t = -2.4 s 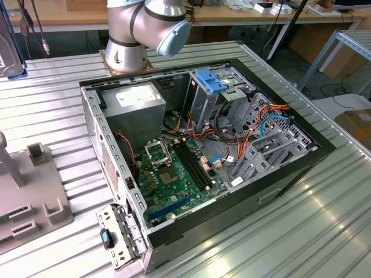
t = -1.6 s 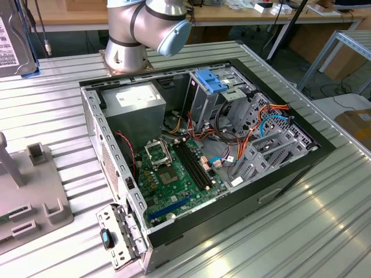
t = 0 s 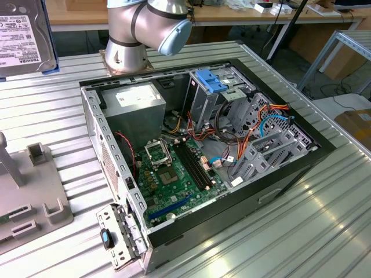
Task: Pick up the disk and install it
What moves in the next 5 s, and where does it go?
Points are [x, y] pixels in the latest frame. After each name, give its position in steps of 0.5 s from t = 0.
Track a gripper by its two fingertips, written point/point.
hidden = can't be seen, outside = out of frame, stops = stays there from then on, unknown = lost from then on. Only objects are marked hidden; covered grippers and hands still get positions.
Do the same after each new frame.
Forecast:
hard disk in blue caddy: [9, 25] [13, 25] [20, 24] [27, 23] [37, 22] [48, 22] [55, 21] [62, 21] [69, 20] [78, 19] [86, 18]

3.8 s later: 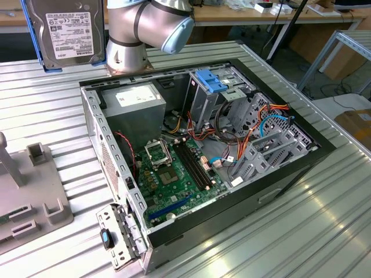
hard disk in blue caddy: [66, 20] [74, 19] [83, 19] [90, 18] [97, 18] [102, 17] [106, 17] [111, 16] [118, 16] [126, 16] [135, 15]

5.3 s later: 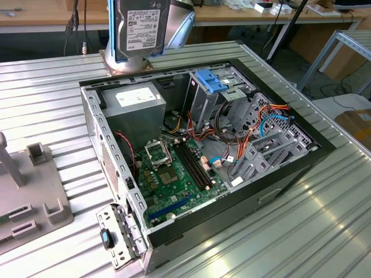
hard disk in blue caddy: [140, 15] [141, 15] [142, 15] [144, 16] [144, 17] [144, 17] [145, 17] [146, 19] [148, 21] [151, 23] [157, 26]
gripper: outside outside outside outside outside outside outside outside outside/[140, 1] outside/[143, 2] outside/[151, 5]

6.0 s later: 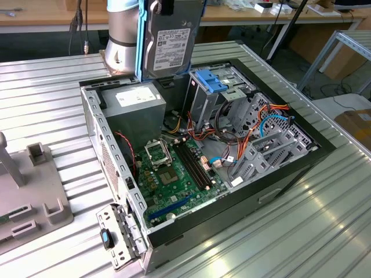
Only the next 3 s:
hard disk in blue caddy: [169, 32] [176, 39] [184, 46] [192, 53] [197, 57] [201, 61] [205, 65]
gripper: [156, 5]/[164, 14] [164, 11]/[172, 20] [169, 16]/[179, 26] [177, 23]/[186, 33] [187, 32]/[197, 43] [193, 37]/[203, 48] [195, 39]/[206, 51]

